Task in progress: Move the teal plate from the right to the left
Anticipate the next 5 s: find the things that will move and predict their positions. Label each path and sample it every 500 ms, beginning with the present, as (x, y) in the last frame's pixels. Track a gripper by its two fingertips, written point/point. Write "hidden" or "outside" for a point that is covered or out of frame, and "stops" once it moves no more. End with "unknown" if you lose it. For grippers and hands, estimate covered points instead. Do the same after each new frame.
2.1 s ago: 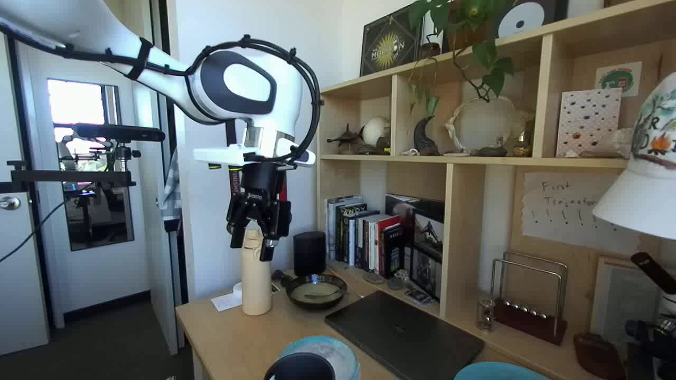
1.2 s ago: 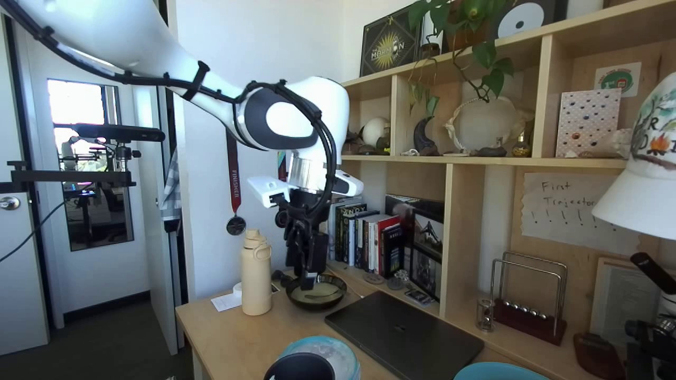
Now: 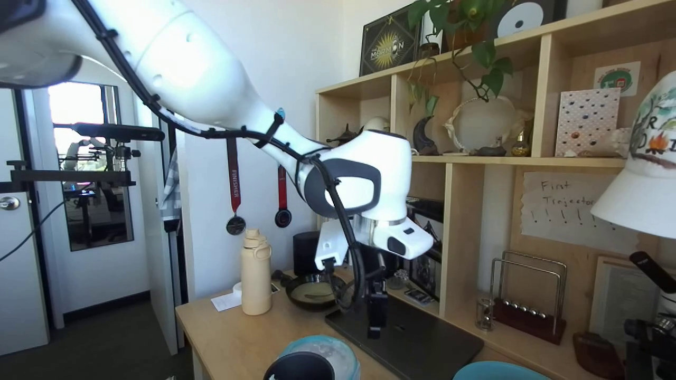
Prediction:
teal plate: (506, 378) (506, 378) (506, 378) (506, 378) (506, 378) (506, 378) (493, 372) (477, 365) (464, 360) (466, 366) (477, 368)
gripper: (374, 338)/(370, 304) outside/(423, 348) outside outside outside outside outside (465, 372)/(470, 362) outside outside outside

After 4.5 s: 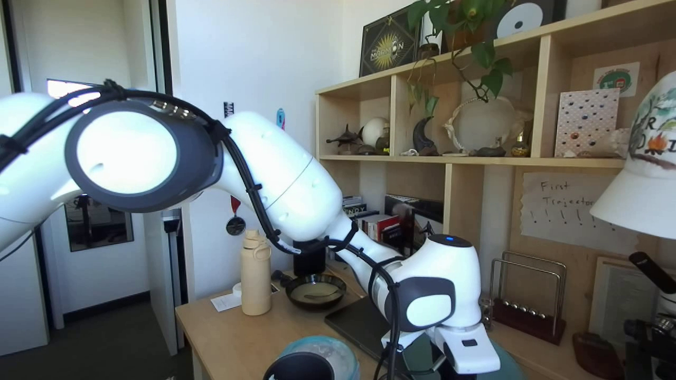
teal plate: (465, 366) (477, 368) (487, 367) (493, 360) (475, 313) (411, 292) (362, 282) (323, 285) (311, 286) stops
gripper: outside outside outside outside (453, 338)/(454, 336) (398, 315)/(399, 313) (354, 302)/(355, 300) (319, 304)/(319, 302) (308, 306)/(309, 304) stops

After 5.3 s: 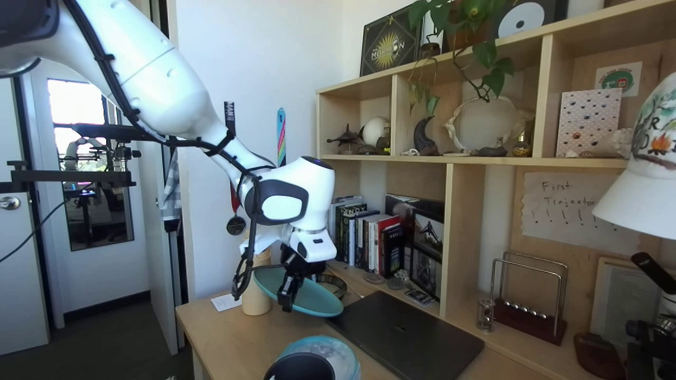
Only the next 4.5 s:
teal plate: (298, 291) (288, 303) (275, 311) (260, 315) (250, 325) (255, 333) (260, 341) (263, 346) stops
gripper: (288, 312)/(289, 310) (257, 326)/(259, 325) (228, 327)/(231, 326) (210, 323)/(213, 322) (198, 330)/(202, 329) (212, 336)/(215, 335) (216, 345)/(218, 345) (205, 346)/(227, 345) (225, 317)/(257, 311) (247, 280)/(277, 271)

